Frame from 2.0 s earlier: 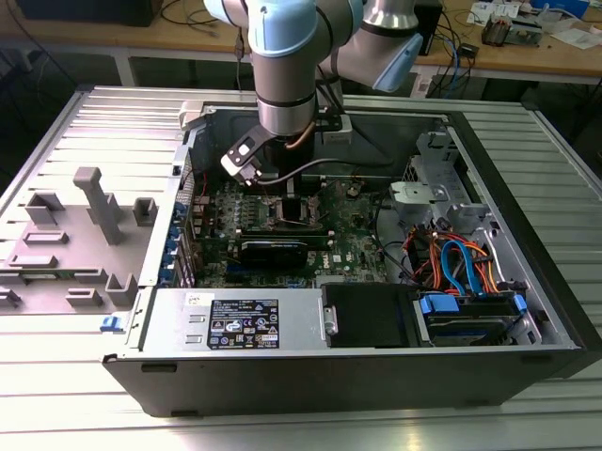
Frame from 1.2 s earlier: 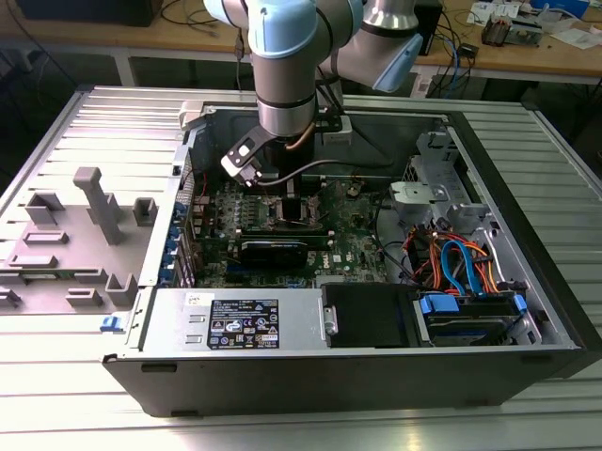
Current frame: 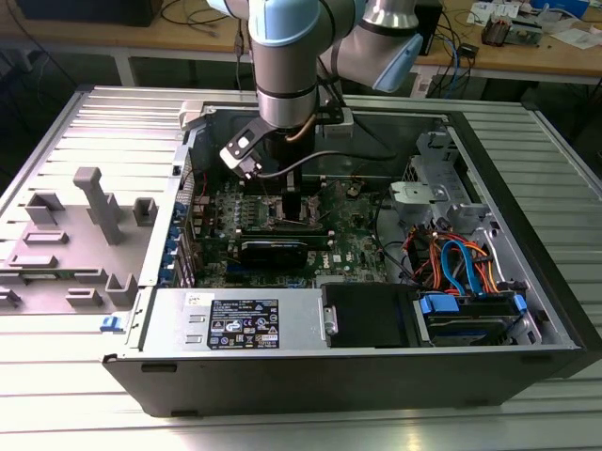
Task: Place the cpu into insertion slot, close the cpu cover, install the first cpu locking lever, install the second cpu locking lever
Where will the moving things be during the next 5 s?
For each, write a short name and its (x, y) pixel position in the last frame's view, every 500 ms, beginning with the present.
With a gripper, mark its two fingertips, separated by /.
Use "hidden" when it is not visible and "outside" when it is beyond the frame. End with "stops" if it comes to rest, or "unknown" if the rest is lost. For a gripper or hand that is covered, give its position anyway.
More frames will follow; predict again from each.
gripper: (292, 220)/(291, 198) (291, 213)/(291, 201) (291, 208)/(291, 206) stops

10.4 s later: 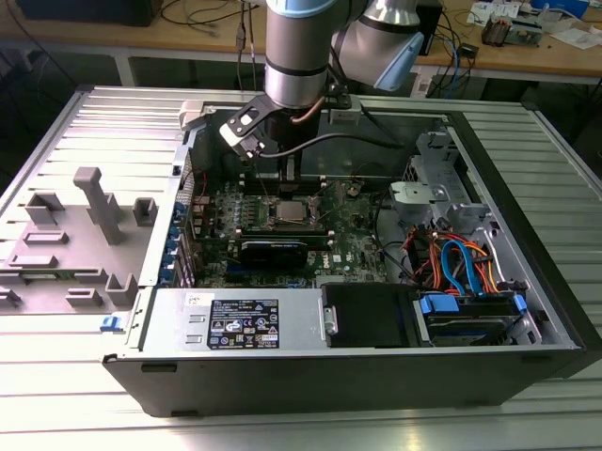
gripper: (286, 198)/(286, 198) (286, 196)/(286, 195) (286, 191)/(286, 191) (286, 188)/(286, 188) (286, 187)/(286, 187) stops

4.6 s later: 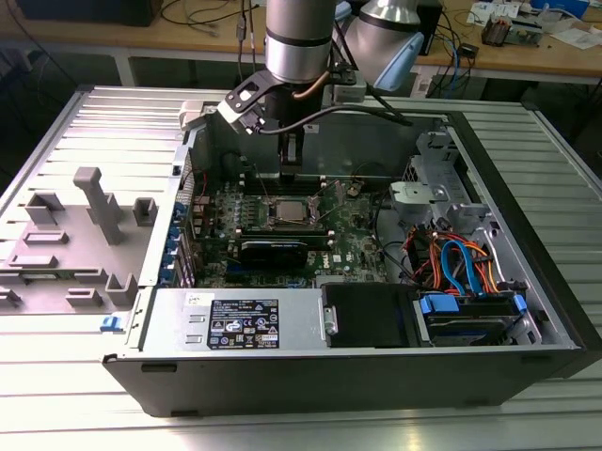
gripper: (287, 183)/(287, 183) (287, 183)/(287, 182) (287, 182)/(287, 182) (287, 182)/(287, 182) (287, 182)/(287, 182) (287, 180)/(287, 180) (287, 177)/(287, 177) (289, 177)/(289, 177) (295, 178)/(295, 177) stops

